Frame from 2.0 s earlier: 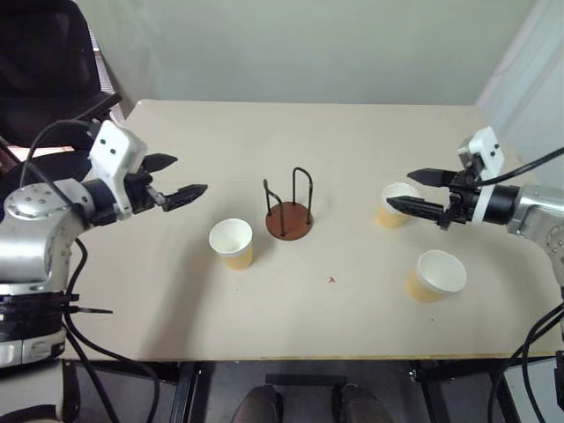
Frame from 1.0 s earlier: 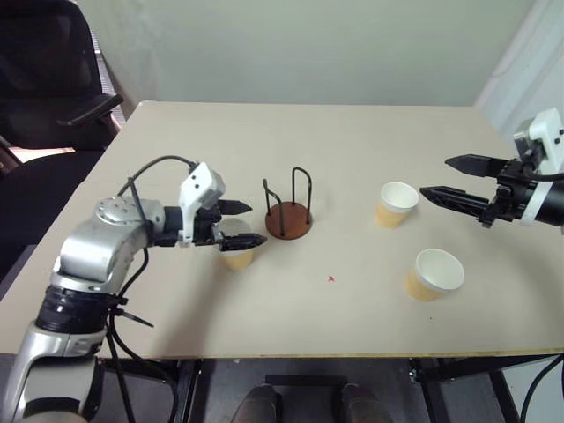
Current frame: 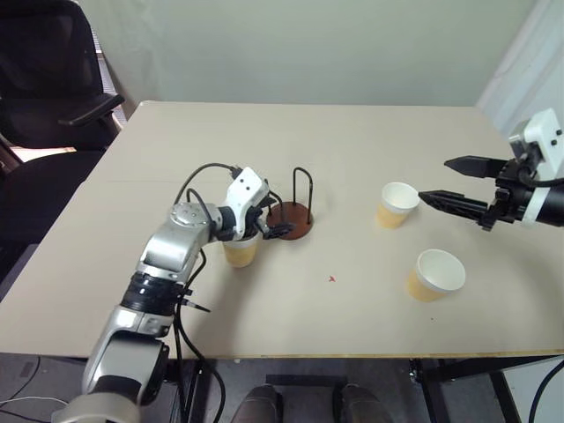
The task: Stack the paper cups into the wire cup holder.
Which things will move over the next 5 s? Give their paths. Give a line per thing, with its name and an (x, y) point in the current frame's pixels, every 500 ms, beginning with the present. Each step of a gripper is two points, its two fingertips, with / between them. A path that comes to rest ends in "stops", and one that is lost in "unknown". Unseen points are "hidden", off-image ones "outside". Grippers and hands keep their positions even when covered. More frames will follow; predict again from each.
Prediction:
wire cup holder with round wooden base: (288, 210) (290, 211) (282, 213) (293, 207) (304, 200) (329, 226) (344, 263) stops
left gripper: (278, 200)/(295, 226) (295, 214)/(298, 217) (287, 215)/(289, 219) (297, 209)/(299, 213) (307, 203)/(309, 207) (331, 227)/(332, 231) (340, 266)/(341, 271) (330, 248)/(327, 289) (316, 193)/(318, 234) (296, 188)/(303, 228) (293, 189)/(301, 230)
right gripper: (443, 163)/(418, 194) (442, 171)/(417, 201) (442, 171)/(417, 201) (446, 177)/(423, 210) (450, 182)/(430, 219) (467, 188)/(448, 232) (458, 190)/(439, 240) (446, 190)/(428, 237) (429, 174)/(416, 219) (399, 188)/(392, 223) (395, 201)/(390, 226)

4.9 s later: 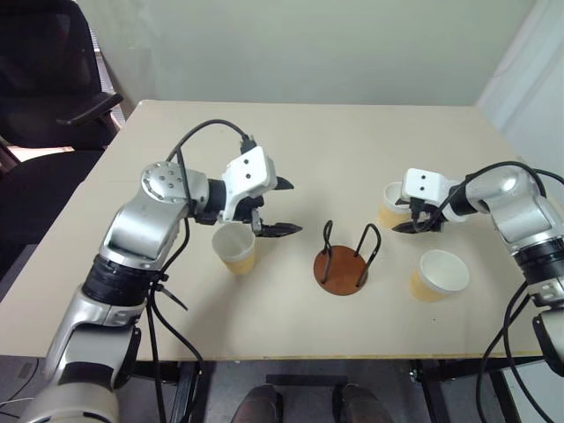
yellow and white paper cup: (234, 248) (234, 248) (234, 248) (234, 248) (234, 248) (234, 248) (234, 248) (235, 249) (282, 210) (326, 197) (345, 219)
yellow and white paper cup: (397, 204) (391, 188) (384, 172) (360, 221) (346, 253) stops
left gripper: (294, 187)/(303, 228) (288, 195)/(293, 237) (281, 204)/(284, 245) (276, 204)/(277, 246) (268, 206)/(267, 249) (250, 224)/(247, 258) (239, 246)/(236, 266) (232, 259)/(232, 269) (275, 217)/(278, 231) (319, 203)/(321, 218) (338, 225)/(337, 236)
right gripper: (395, 203)/(391, 229) (393, 193)/(387, 213) (392, 182)/(383, 197) (362, 205)/(364, 229) (345, 202)/(354, 240) (353, 183)/(355, 223) (358, 179)/(359, 221) (376, 182)/(376, 224) (408, 207)/(409, 247) (430, 220)/(428, 260) (440, 226)/(433, 267)

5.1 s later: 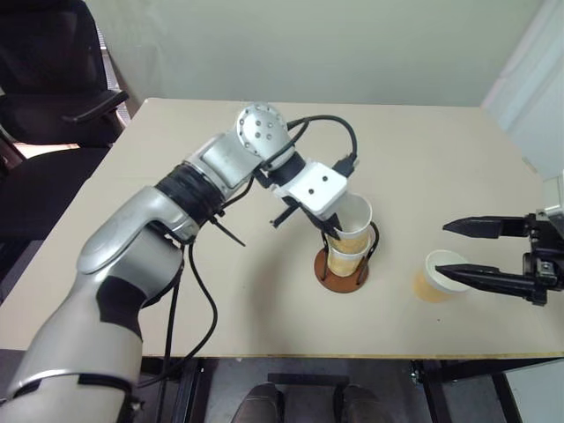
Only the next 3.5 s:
yellow and white paper cup: (349, 224) (347, 243) (347, 243) (347, 243) (345, 243) stops
yellow and white paper cup: (436, 275) (436, 275) (436, 275) (440, 275) (421, 244) (374, 205) (354, 226) (344, 239)
left gripper: (342, 230)/(340, 240) (368, 223)/(343, 252) (337, 192)/(318, 236) (299, 191)/(290, 234) (277, 192)/(271, 234) (274, 195)/(269, 238) stops
right gripper: (442, 227)/(434, 268) (435, 233)/(426, 271) (453, 266)/(440, 298) (444, 278)/(436, 300) (422, 252)/(414, 264) (378, 215)/(372, 228) (362, 206)/(360, 228) (360, 175)/(360, 212)

